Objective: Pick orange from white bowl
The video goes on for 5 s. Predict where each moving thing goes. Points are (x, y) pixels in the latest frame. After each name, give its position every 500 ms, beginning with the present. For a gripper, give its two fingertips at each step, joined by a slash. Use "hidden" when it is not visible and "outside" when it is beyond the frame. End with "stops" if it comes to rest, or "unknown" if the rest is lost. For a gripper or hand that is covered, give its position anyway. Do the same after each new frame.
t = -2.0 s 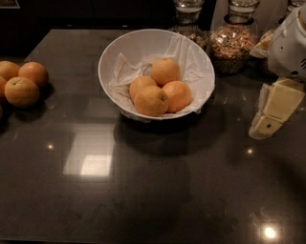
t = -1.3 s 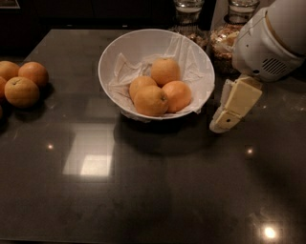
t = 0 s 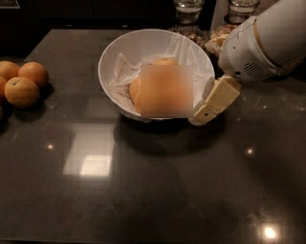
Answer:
orange: (151, 101) (151, 101) (151, 101) (151, 101) (151, 101) (151, 101) (151, 101) (150, 101) (150, 100) (148, 99) (145, 97)
robot gripper: (192, 121)/(207, 46) (186, 121)/(202, 47) (173, 119)/(190, 51) (166, 116)/(180, 56) (159, 112)/(170, 61) (154, 111)/(163, 65) (152, 112)/(161, 69) (152, 112)/(160, 71) (151, 111)/(158, 71) (147, 110)/(153, 72) (145, 109)/(150, 76)

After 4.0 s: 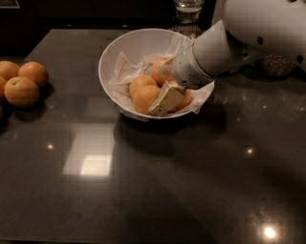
orange: (150, 100) (148, 99) (145, 97) (144, 97) stops
robot gripper: (151, 111)/(158, 71) (147, 110)/(153, 72) (145, 109)/(150, 76) (143, 109)/(149, 80) (146, 106)/(151, 78) (158, 87)/(160, 71) (176, 59)/(175, 55) (184, 47)/(183, 43) (184, 48)/(182, 45) (183, 71)/(198, 14) (179, 75)/(196, 12)

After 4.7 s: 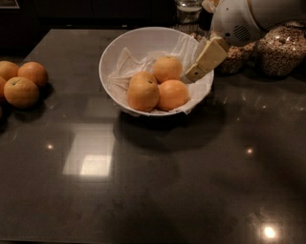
robot gripper: (183, 79)/(204, 4) (177, 73)/(192, 16) (172, 67)/(181, 27) (167, 69)/(175, 28) (161, 98)/(170, 31) (148, 105)/(153, 52) (143, 105)/(146, 59) (142, 101)/(145, 59) (142, 99)/(145, 59) (141, 97)/(143, 63) (142, 98)/(142, 66)

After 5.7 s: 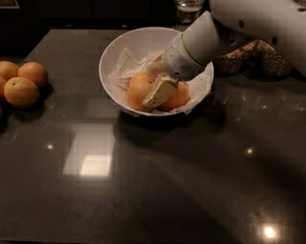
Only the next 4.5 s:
orange: (143, 96) (143, 95) (142, 95) (142, 94) (141, 94) (141, 93) (142, 90) (148, 77) (167, 65) (184, 57)
robot gripper: (145, 103)/(146, 70) (141, 106)/(142, 72) (138, 108)/(138, 75) (136, 108)/(136, 76) (134, 108)/(134, 77) (134, 107)/(134, 76) (135, 103)/(136, 72) (141, 93)/(142, 60) (161, 82)/(164, 46) (177, 74)/(182, 38)

